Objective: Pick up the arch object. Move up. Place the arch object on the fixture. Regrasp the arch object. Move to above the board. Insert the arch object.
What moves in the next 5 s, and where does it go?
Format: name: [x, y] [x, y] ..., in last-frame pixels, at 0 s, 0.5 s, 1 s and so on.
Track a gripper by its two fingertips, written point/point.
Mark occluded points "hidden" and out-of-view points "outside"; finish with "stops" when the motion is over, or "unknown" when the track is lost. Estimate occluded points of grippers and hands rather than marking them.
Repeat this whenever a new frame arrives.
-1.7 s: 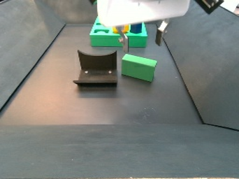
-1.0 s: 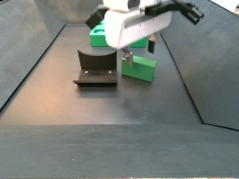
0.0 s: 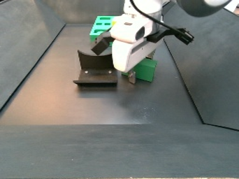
green arch block: [139, 68] [141, 68] [142, 68] [143, 67] [143, 60] [145, 42] [146, 24] [144, 11] [127, 17] [113, 21] [101, 19]
gripper: [133, 81]/[146, 68] [133, 82]/[146, 69] [138, 78]/[143, 72] [139, 76]/[144, 71] [139, 70]/[145, 64] [140, 54]/[147, 49] [143, 34]/[150, 29] [138, 25]/[147, 21] [121, 28]/[132, 26] [105, 30]/[117, 29] [93, 26]/[106, 26]

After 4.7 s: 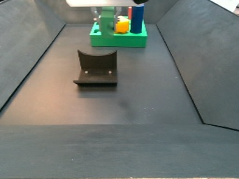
green arch block: [108, 22] [96, 17] [97, 29] [98, 42] [97, 54] [95, 62] stops
gripper: [101, 30]/[113, 30] [90, 24]/[104, 24] [87, 23]/[103, 23] [90, 42]/[104, 41] [91, 63]/[104, 62] [90, 70]/[102, 69] [81, 64]/[109, 64] [78, 45]/[108, 45] [76, 23]/[107, 22] [79, 6]/[109, 4] [78, 8]/[110, 4]

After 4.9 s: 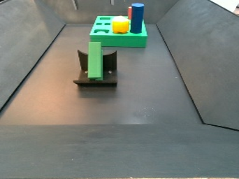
green arch block: [95, 61] [95, 61] [95, 61] [95, 61] [95, 61] [95, 61] [98, 61] [100, 54] [100, 33] [102, 14] [103, 5]
gripper: [78, 8]/[109, 4] [78, 8]/[110, 5] [78, 7]/[111, 4] [78, 5]/[111, 3] [81, 21]/[113, 18] [84, 44]/[113, 42] [85, 60]/[112, 58] [91, 53]/[103, 52] [91, 32]/[104, 30] [89, 6]/[104, 3] outside

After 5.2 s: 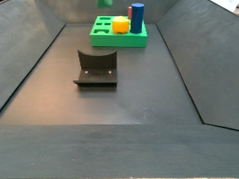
green arch block: [104, 1] hidden hidden hidden hidden hidden hidden hidden [99, 1] [99, 4] [99, 8]
gripper: outside outside outside outside outside outside outside outside outside outside outside/[96, 2]

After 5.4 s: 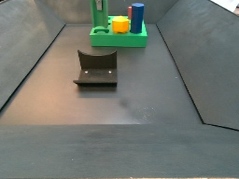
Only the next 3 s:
green arch block: [99, 11] [100, 15] [101, 18] [101, 18] [100, 19] [101, 20] [102, 25]
gripper: [102, 7]/[99, 10] [103, 12]/[100, 15] [104, 12]/[101, 15] [103, 12]/[101, 15] [101, 13]/[99, 16] [102, 14]/[101, 18] [103, 23]/[102, 27]

